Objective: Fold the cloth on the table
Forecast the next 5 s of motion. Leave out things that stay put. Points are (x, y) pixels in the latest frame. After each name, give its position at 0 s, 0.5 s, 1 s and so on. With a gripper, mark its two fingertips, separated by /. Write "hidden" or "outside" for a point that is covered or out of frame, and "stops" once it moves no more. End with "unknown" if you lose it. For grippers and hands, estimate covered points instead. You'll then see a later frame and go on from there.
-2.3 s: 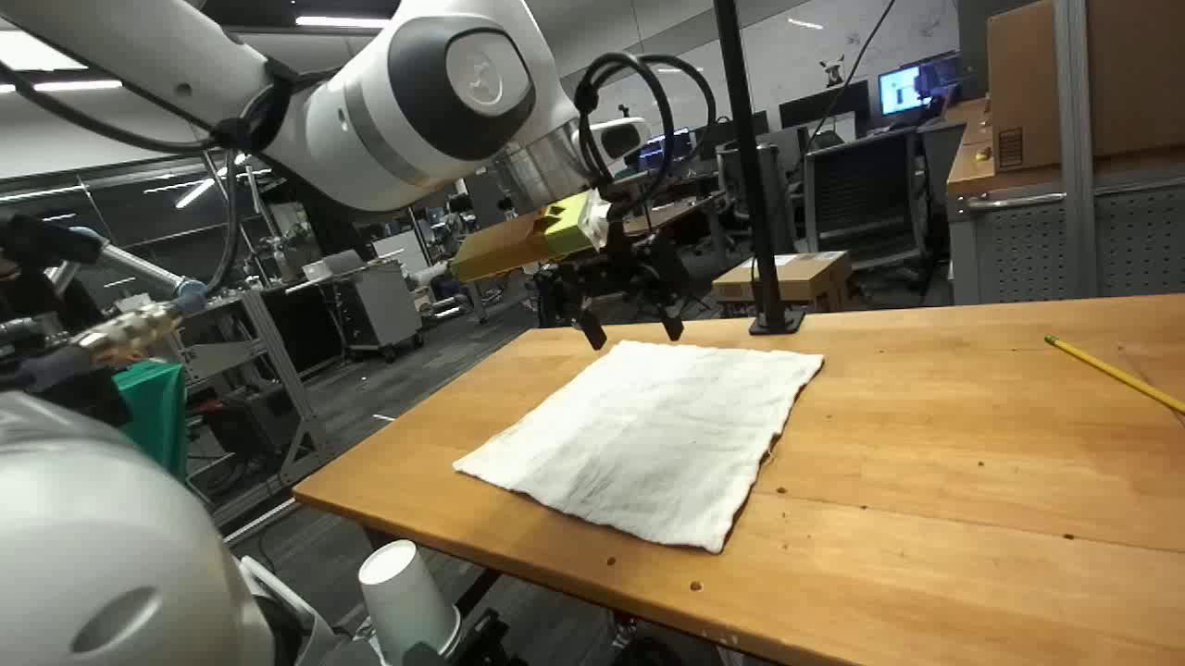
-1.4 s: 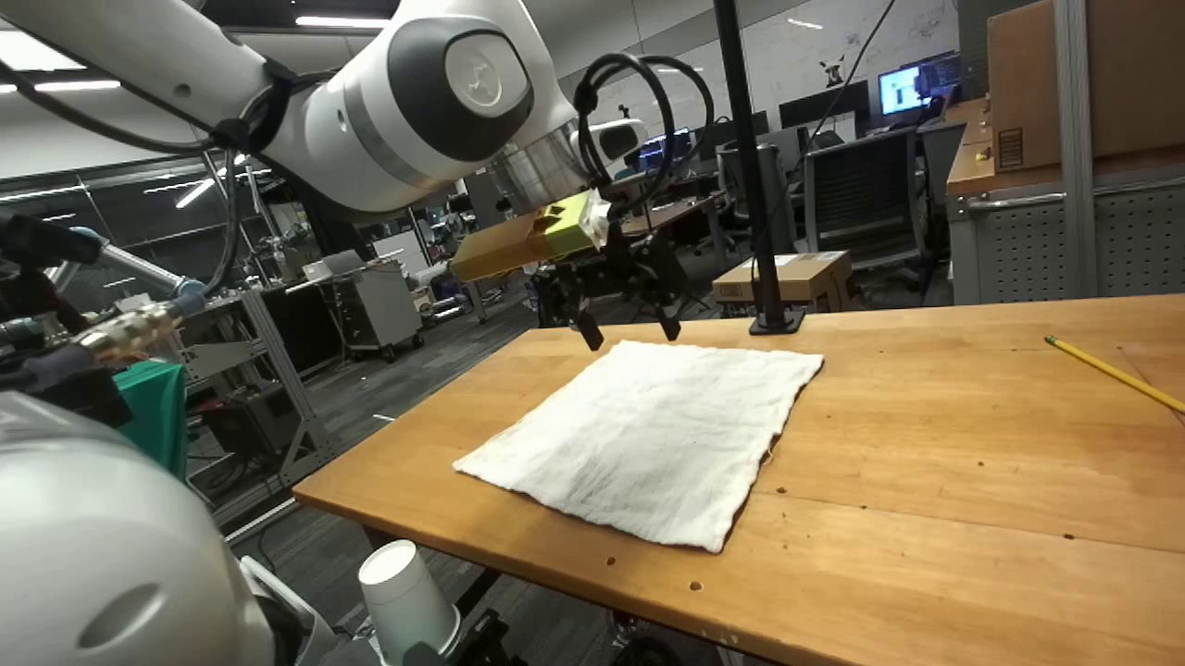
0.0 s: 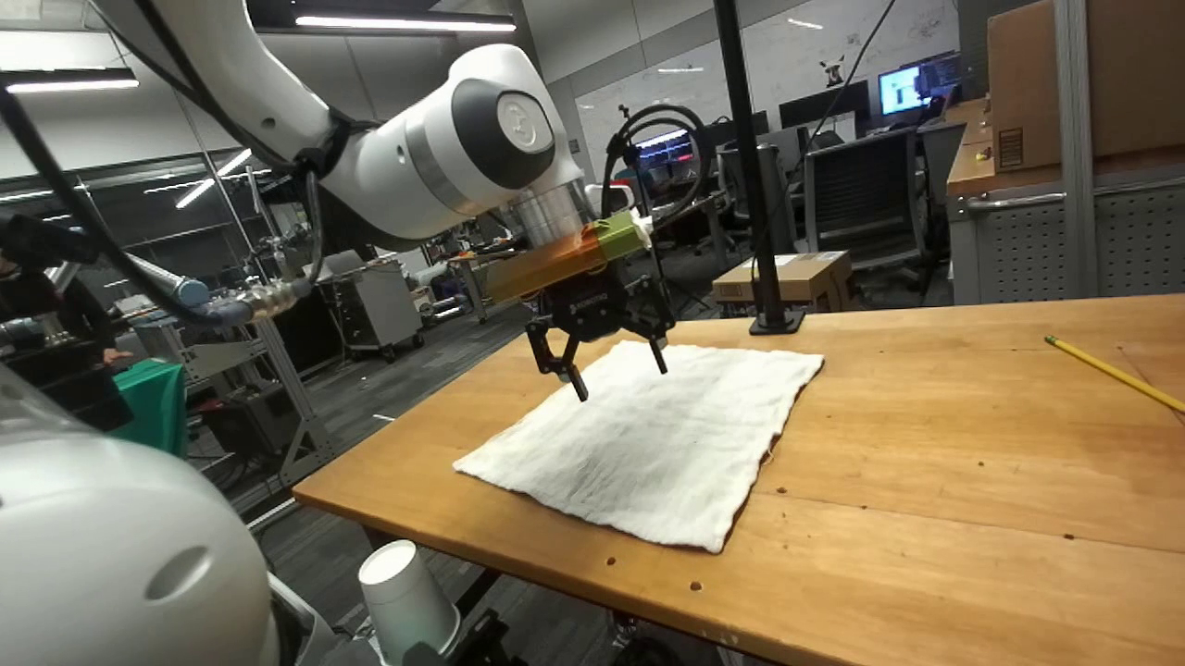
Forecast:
gripper: (662, 370)/(589, 397) (687, 379)/(612, 403) (703, 362)/(627, 385) (731, 381)/(649, 402) (729, 427)/(643, 443) (736, 455)/(647, 465) (752, 484)/(661, 487) (750, 508)/(660, 508) (745, 521)/(679, 518) (720, 517)/(707, 516) (687, 495)/(676, 497)

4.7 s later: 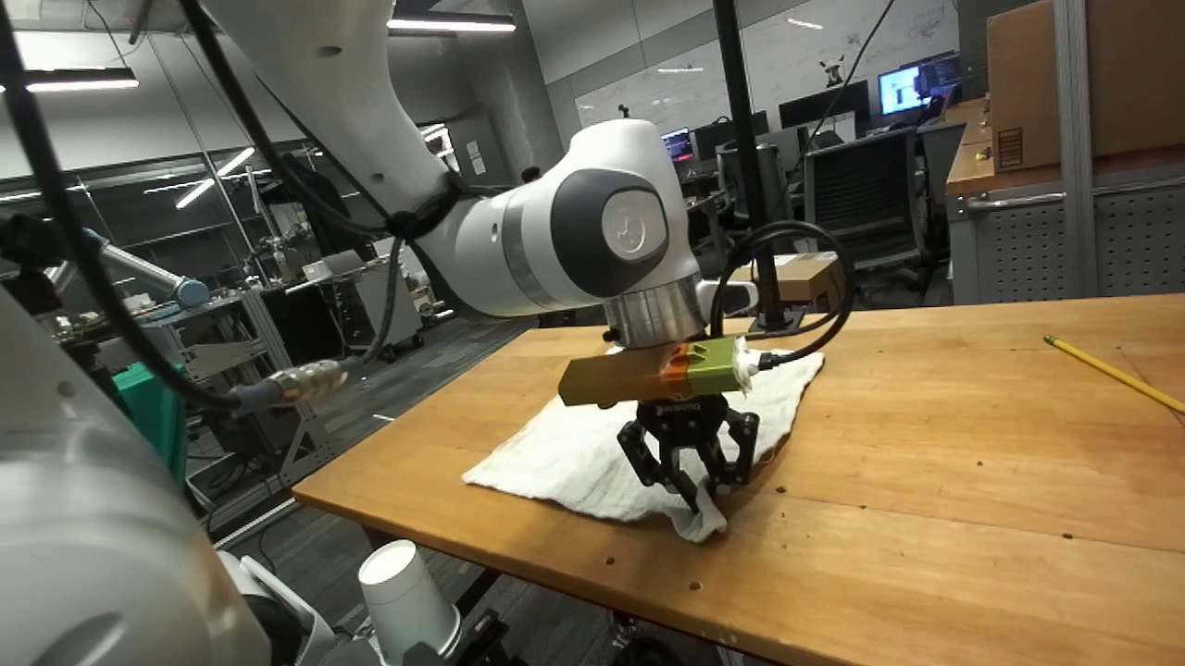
white cloth: (652, 433) (640, 425) (633, 413) (631, 404) (631, 401) (630, 398) (629, 394) (627, 389) (626, 383) stops
gripper: (712, 514)/(701, 514) (675, 474)/(665, 476) (647, 417)/(639, 421) (651, 383)/(643, 387) (645, 384)/(638, 388) (626, 379)/(620, 382) (629, 356)/(623, 360) (624, 360)/(618, 363) (620, 349)/(615, 353) (619, 328)/(614, 332) (619, 337)/(613, 340)

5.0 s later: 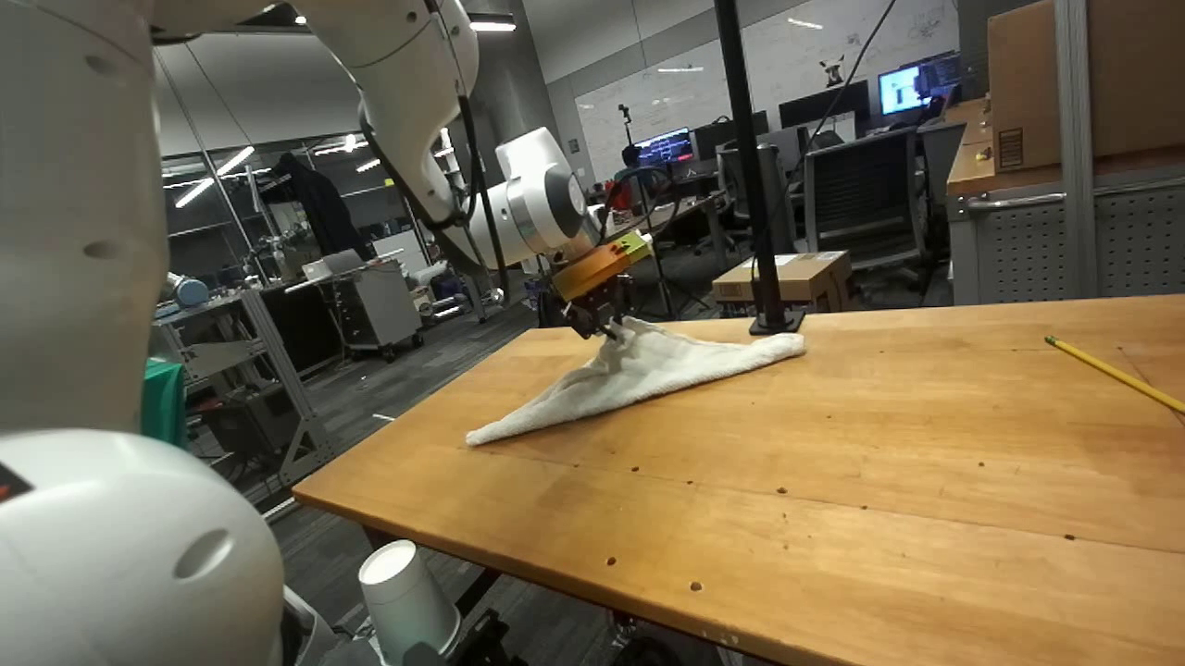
gripper: (619, 337)/(613, 340) (608, 350)/(603, 354) (602, 350)/(597, 353) (607, 343)/(586, 358) (613, 332)/(575, 360) (613, 308)/(574, 337) (619, 301)/(577, 333) (689, 292)/(644, 325) (732, 293)/(685, 326) (765, 300)/(717, 333) (780, 314)/(730, 346)

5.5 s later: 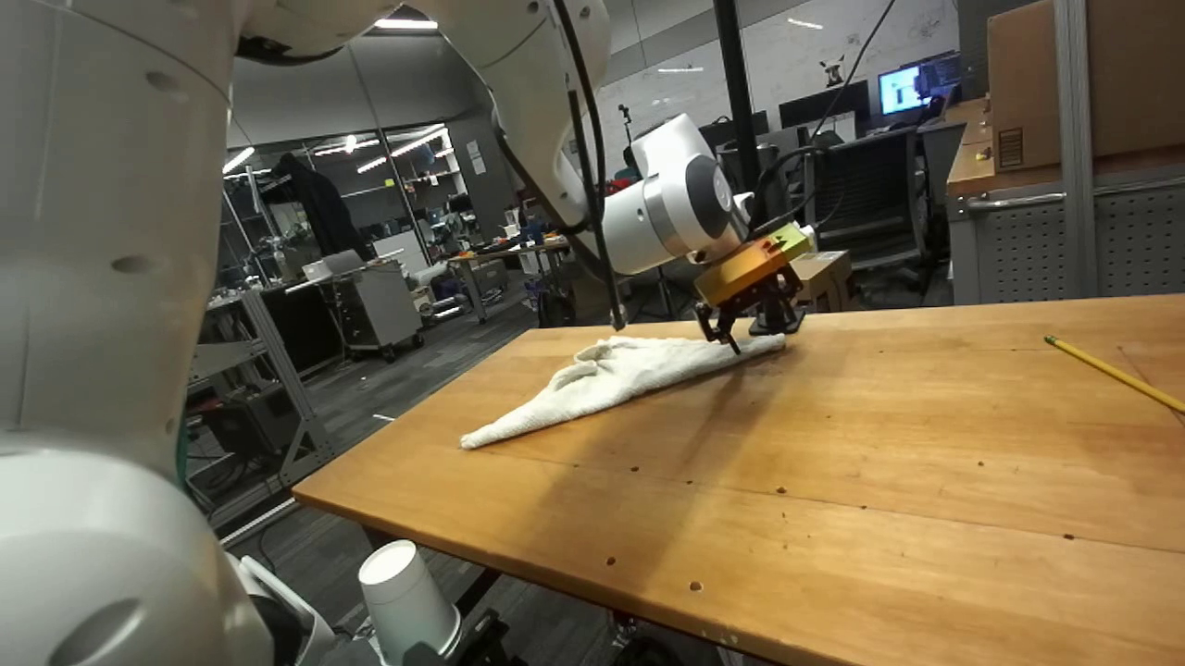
white cloth: (618, 379) (618, 379) (618, 379) (618, 379) (613, 379) (609, 377) (605, 376) (600, 377) (592, 379) (584, 376) (579, 374)
gripper: (788, 321)/(738, 351) (784, 339)/(751, 356) (764, 348)/(760, 350) (764, 348)/(759, 350) (745, 327)/(741, 330) (720, 300)/(716, 303) (688, 283)/(685, 286) (643, 290)/(640, 294) (602, 291)/(599, 294) (578, 269)/(575, 272) (561, 263)/(558, 267)

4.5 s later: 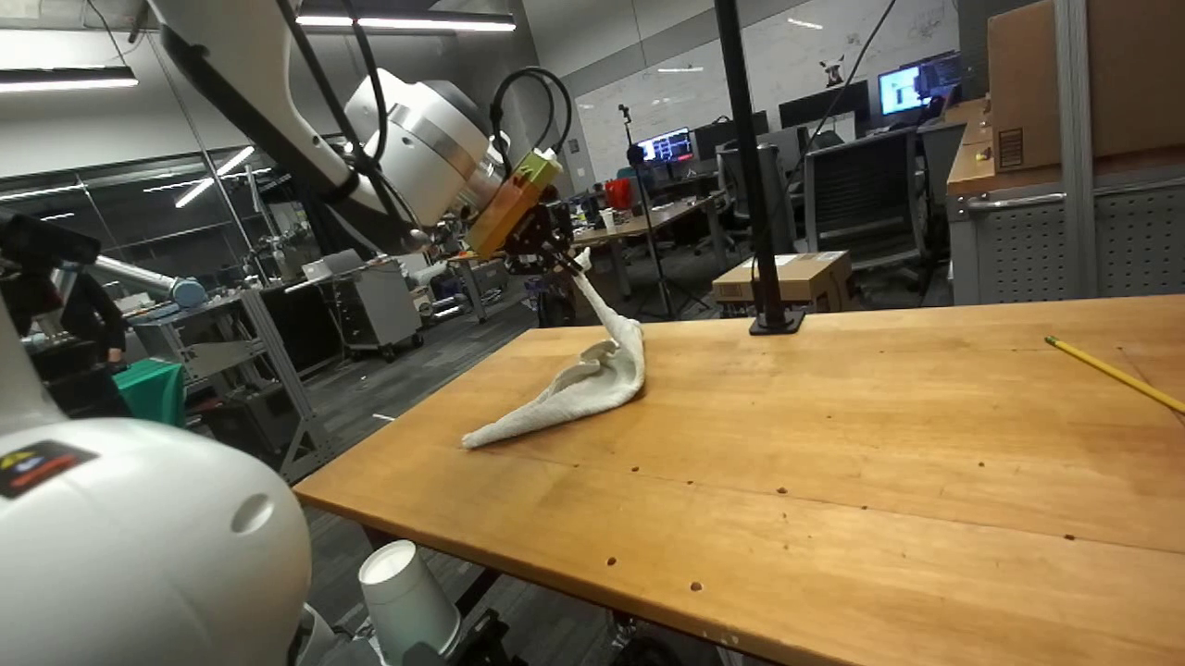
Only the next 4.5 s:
white cloth: (583, 376) (579, 374) (578, 377) (578, 382) (575, 388) (571, 393) stops
gripper: (576, 268)/(574, 271) (560, 263)/(557, 266) (542, 275)/(540, 279) (535, 317)/(532, 321) (522, 349)/(519, 353) (502, 365)/(498, 370) (500, 356)/(474, 391) (531, 347)/(483, 392) (637, 306)/(579, 350) (649, 302)/(589, 348)

